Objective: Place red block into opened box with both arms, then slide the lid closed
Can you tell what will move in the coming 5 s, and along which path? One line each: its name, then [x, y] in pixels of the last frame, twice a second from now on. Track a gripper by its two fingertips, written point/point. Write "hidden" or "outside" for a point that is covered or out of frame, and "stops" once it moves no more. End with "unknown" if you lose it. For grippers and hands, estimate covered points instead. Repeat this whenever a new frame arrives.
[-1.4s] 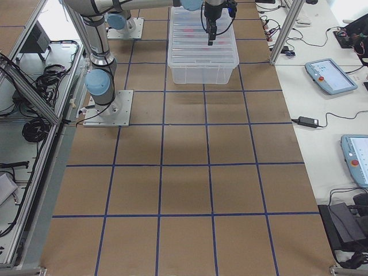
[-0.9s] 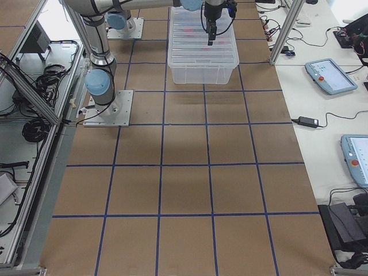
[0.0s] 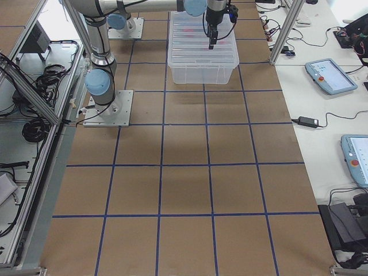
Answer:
clear plastic box lid: [202, 34] [203, 35] [203, 36] [203, 38] [204, 42] [204, 47] [205, 51] [205, 53] [205, 56] stops
robot's left gripper: outside outside outside outside outside outside outside outside outside/[198, 3] [198, 1]/[197, 7] [198, 4]/[197, 10]
robot's right gripper: [209, 37]/[211, 48] [211, 55]/[212, 66] [209, 63]/[211, 73] [209, 69]/[211, 79] [211, 75]/[213, 86] [213, 81]/[214, 92] [213, 85]/[213, 96] [213, 89]/[214, 100] [212, 91]/[213, 103] [212, 92]/[213, 104] [213, 87]/[214, 99]

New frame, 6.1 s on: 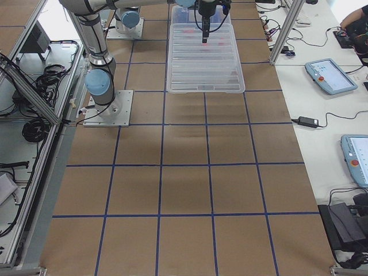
robot's left gripper: [197, 12]/[196, 15] [199, 3]/[199, 5] outside outside [200, 10]/[201, 13] [199, 18]/[199, 21] [200, 23]/[200, 25] [199, 26]/[200, 28] [200, 26]/[200, 30] [204, 15]/[205, 23] [205, 1]/[206, 8]
robot's right gripper: [204, 31]/[205, 43] [206, 31]/[206, 42] [208, 31]/[208, 43] [208, 32]/[208, 43] [208, 32]/[208, 43] [208, 32]/[208, 43] [208, 32]/[208, 44] [208, 32]/[208, 44] [209, 34]/[209, 45] [212, 41]/[212, 53] [212, 65]/[213, 79]

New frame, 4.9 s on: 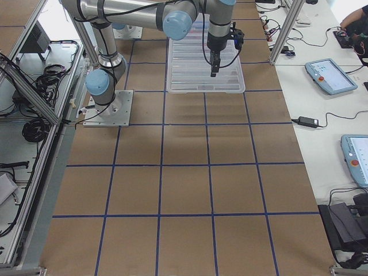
clear plastic box lid: [205, 56] [205, 56] [205, 55] [205, 54] [205, 51] [204, 44] [203, 39] [203, 37] stops
robot's left gripper: [205, 3]/[206, 10] outside outside stops
robot's right gripper: [213, 61]/[214, 75] [206, 81]/[206, 95] [202, 94]/[202, 108] [202, 96]/[202, 110] [204, 88]/[205, 101] [205, 76]/[207, 88] [205, 67]/[208, 78] [209, 60]/[212, 71] [208, 36]/[210, 47] [206, 32]/[208, 43] [206, 32]/[208, 43]

